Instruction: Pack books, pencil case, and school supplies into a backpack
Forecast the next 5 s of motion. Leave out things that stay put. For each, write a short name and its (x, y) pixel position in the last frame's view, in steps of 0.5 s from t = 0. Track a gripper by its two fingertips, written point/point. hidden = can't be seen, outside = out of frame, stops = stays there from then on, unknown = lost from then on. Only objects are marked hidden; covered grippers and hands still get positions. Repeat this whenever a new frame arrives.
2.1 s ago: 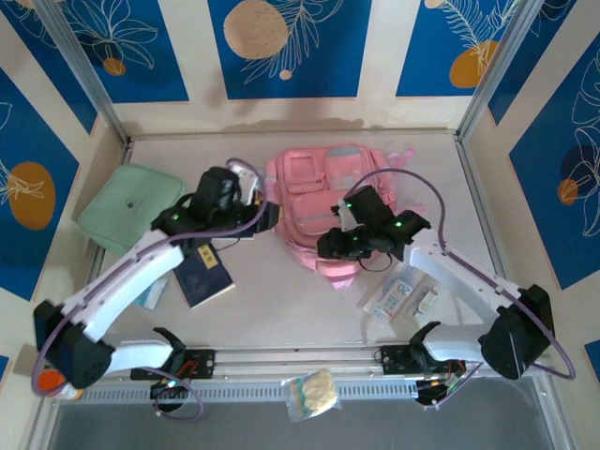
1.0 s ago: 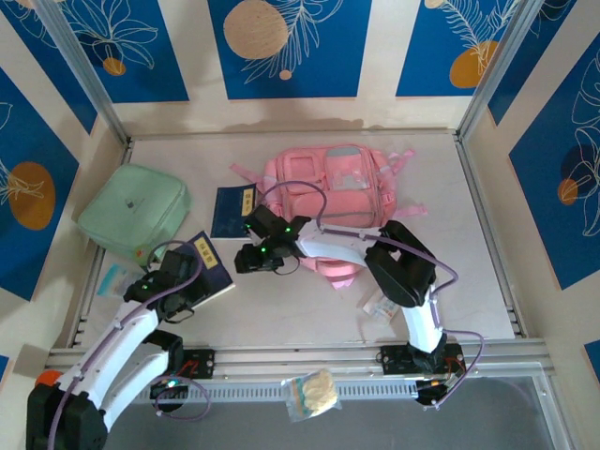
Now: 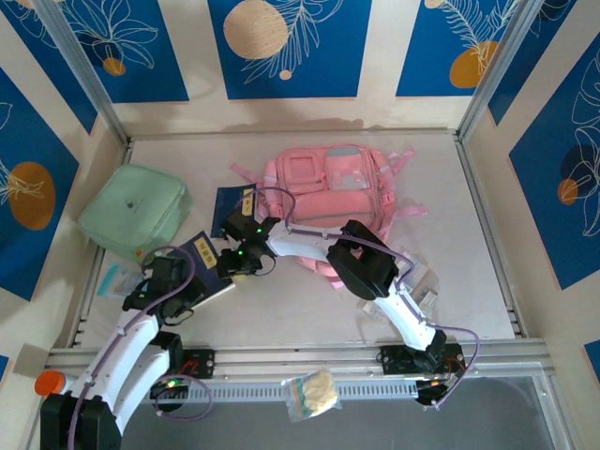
navy notebook with yellow label: (202, 270) (200, 269) (200, 269) (200, 268) (212, 264) (248, 244) (265, 205) (265, 201) (263, 189) (275, 189) (284, 190)
left gripper: (199, 290)/(200, 292) (199, 290)/(200, 292) (199, 290)/(200, 292) (200, 288)/(201, 291) (205, 277)/(206, 280) (214, 252)/(214, 260) (232, 222)/(220, 245) (250, 207)/(237, 231) (261, 206)/(260, 209) (272, 205)/(271, 207) (279, 205)/(277, 208)
right gripper: (217, 265)/(234, 279) (212, 266)/(231, 279) (211, 263)/(223, 271) (217, 265)/(220, 268) (225, 260)/(227, 263) (252, 246)/(253, 249) (277, 214)/(278, 217) (281, 208)/(283, 211) (288, 210)/(290, 213) (290, 209)/(301, 221) (295, 210)/(308, 223)

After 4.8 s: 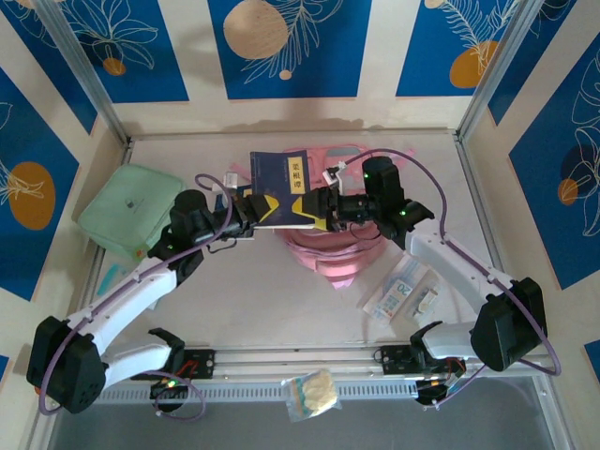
navy notebook with yellow label: (282, 189) (286, 192) (348, 191) (398, 206) (409, 211) (407, 211) (394, 216) (366, 227) (352, 218) (341, 203) (334, 195)
teal-blue notebook with yellow label: (234, 213) (234, 213) (234, 213) (234, 213) (234, 213) (234, 213) (233, 214) (231, 216) (229, 218) (227, 221) (226, 222)
left gripper: (278, 203)/(277, 206) (279, 207)/(277, 212) (300, 218)/(297, 226) (332, 226)/(322, 238) (340, 230)/(329, 241) (339, 228)/(332, 234) (333, 214)/(330, 217) (323, 186)/(321, 189) (321, 180)/(318, 182) stops
right gripper: (292, 208)/(309, 226) (300, 214)/(307, 220) (351, 212)/(354, 215) (394, 222)/(396, 224) (403, 225)/(404, 227) (402, 226)/(404, 229) (390, 232)/(392, 234) (366, 243)/(368, 246) (354, 232)/(356, 235) (345, 215)/(347, 218) (339, 212)/(341, 214)

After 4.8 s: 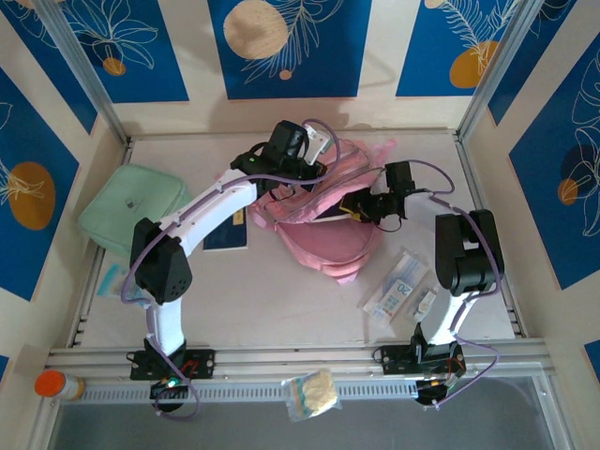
teal-blue notebook with yellow label: (226, 222) (226, 222) (226, 222) (226, 222) (226, 222) (226, 222) (226, 222) (226, 222) (224, 228) (222, 234) (219, 241)
left gripper: (319, 177)/(316, 180) (319, 178)/(317, 181) (319, 177)/(316, 180) (318, 175)/(315, 178) (307, 193)/(304, 197) (296, 210)/(294, 216) (265, 229)/(265, 234) (230, 249)/(231, 252) (220, 254)/(221, 257) (215, 256)/(216, 259) (211, 258)/(212, 261)
right gripper: (339, 205)/(341, 208) (339, 222)/(341, 224) (337, 224)/(340, 226) (333, 203)/(336, 206) (323, 215)/(325, 218) (314, 226)/(315, 230) (281, 230)/(283, 238) (241, 234)/(245, 245) (234, 237)/(240, 249) (235, 239)/(243, 252) (235, 242)/(247, 255)

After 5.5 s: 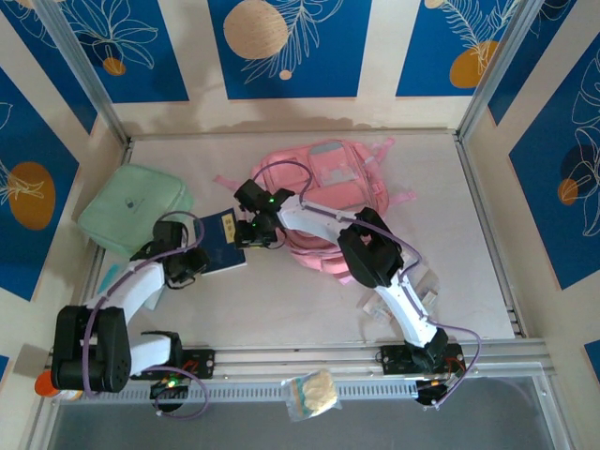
teal-blue notebook with yellow label: (219, 241) (219, 241) (217, 242) (216, 242) (219, 239) (230, 230) (249, 217) (263, 209) (274, 198) (301, 194) (336, 197)
left gripper: (208, 259)/(209, 262) (211, 258)/(212, 261) (211, 258)/(212, 261) (211, 258)/(212, 261) (213, 256)/(214, 258) (218, 241)/(218, 245) (232, 218)/(228, 228) (254, 211)/(249, 219) (270, 206)/(269, 209) (289, 203)/(287, 207) (305, 211)/(300, 218)
right gripper: (234, 237)/(245, 248) (228, 235)/(242, 247) (225, 235)/(238, 246) (226, 237)/(235, 244) (228, 235)/(231, 238) (238, 225)/(240, 227) (264, 217)/(266, 220) (283, 214)/(285, 217) (290, 211)/(299, 220) (304, 212)/(321, 228) (337, 215)/(348, 226)

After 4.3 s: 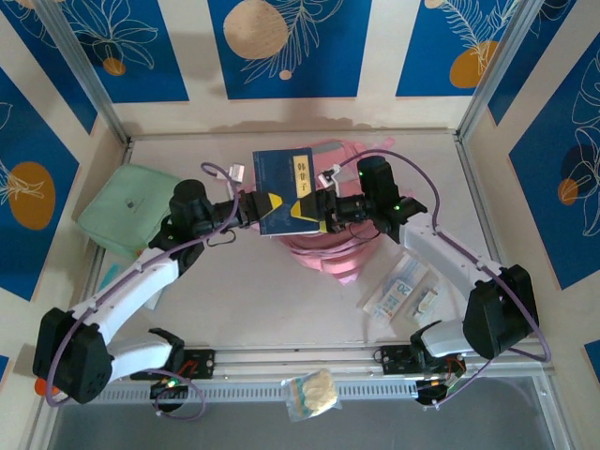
pink backpack: (322, 204) (322, 204) (322, 204) (322, 204) (322, 204) (318, 206) (302, 214) (290, 224) stops
teal-blue notebook with yellow label: (287, 192) (322, 196) (357, 199) (393, 202) (403, 203) (402, 204) (393, 208) (365, 216) (322, 223) (306, 219) (302, 218)
left gripper: (282, 200)/(281, 202) (299, 207)/(295, 214) (315, 215)/(308, 225) (332, 223)/(322, 236) (345, 231)/(334, 242) (331, 227)/(328, 230) (309, 216)/(306, 218) (295, 205)/(292, 208) (291, 201)/(288, 203) stops
right gripper: (291, 211)/(310, 229) (323, 214)/(337, 227) (356, 217)/(364, 225) (389, 220)/(391, 223) (397, 221)/(399, 224) (396, 222)/(398, 225) (390, 226)/(392, 229) (365, 233)/(367, 235) (320, 235)/(322, 238) (310, 231)/(312, 234) (306, 247)/(308, 249)

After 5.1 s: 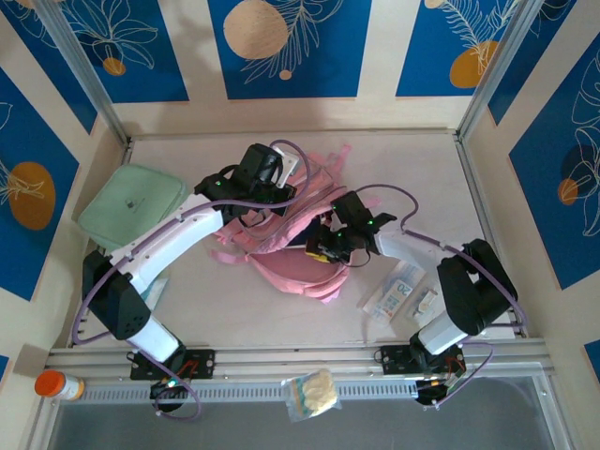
pink backpack: (288, 223) (288, 223) (289, 223) (289, 223) (289, 223) (290, 221) (293, 209) (297, 202) (302, 202) stops
left gripper: (287, 200)/(284, 202) (295, 205)/(290, 212) (303, 210)/(295, 221) (293, 221)/(289, 232) (240, 232)/(239, 243) (239, 234)/(234, 245) (252, 238)/(249, 244) (262, 241)/(261, 244) (270, 243)/(268, 245) stops
right gripper: (305, 251)/(307, 253) (325, 241)/(327, 243) (345, 230)/(347, 234) (338, 240)/(342, 245) (308, 272)/(318, 282) (307, 266)/(319, 277) (324, 239)/(331, 244) (322, 234)/(327, 238) (292, 262)/(299, 269) (279, 258)/(287, 264) (282, 258)/(289, 263)

